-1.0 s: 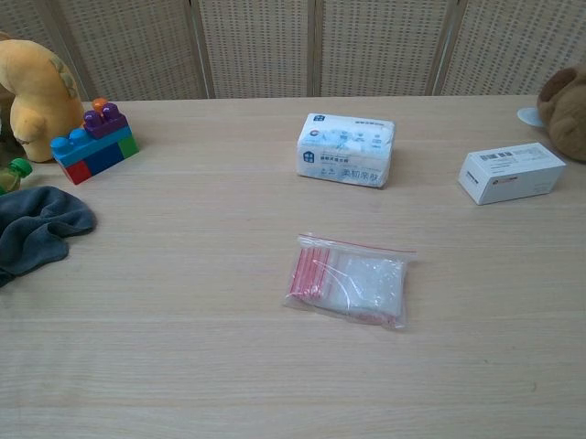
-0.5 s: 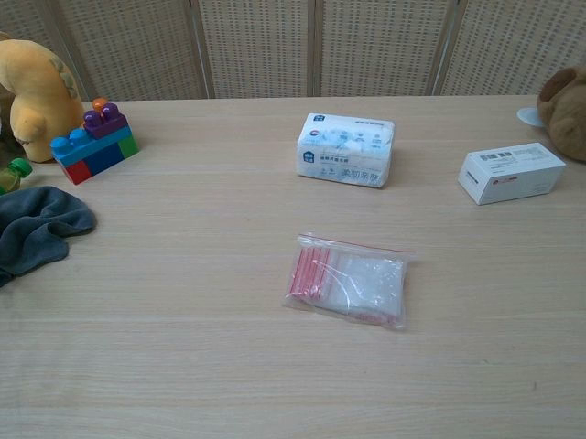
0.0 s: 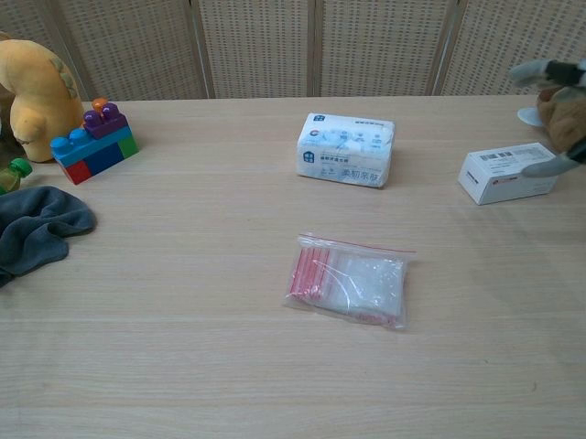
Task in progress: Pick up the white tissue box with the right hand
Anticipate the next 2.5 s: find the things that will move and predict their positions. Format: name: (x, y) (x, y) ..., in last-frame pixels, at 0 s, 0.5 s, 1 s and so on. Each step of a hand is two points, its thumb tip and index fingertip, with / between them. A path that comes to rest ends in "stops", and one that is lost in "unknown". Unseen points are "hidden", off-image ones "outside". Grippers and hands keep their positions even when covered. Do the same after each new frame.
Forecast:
white and blue tissue pack: (346, 150) (346, 150) (346, 150) (346, 151) (357, 123) (364, 5)
right robot hand: (524, 172)/(511, 74) (413, 164)/(411, 95) (374, 158)/(381, 103) (356, 158)/(363, 122) (362, 123)/(375, 90) outside

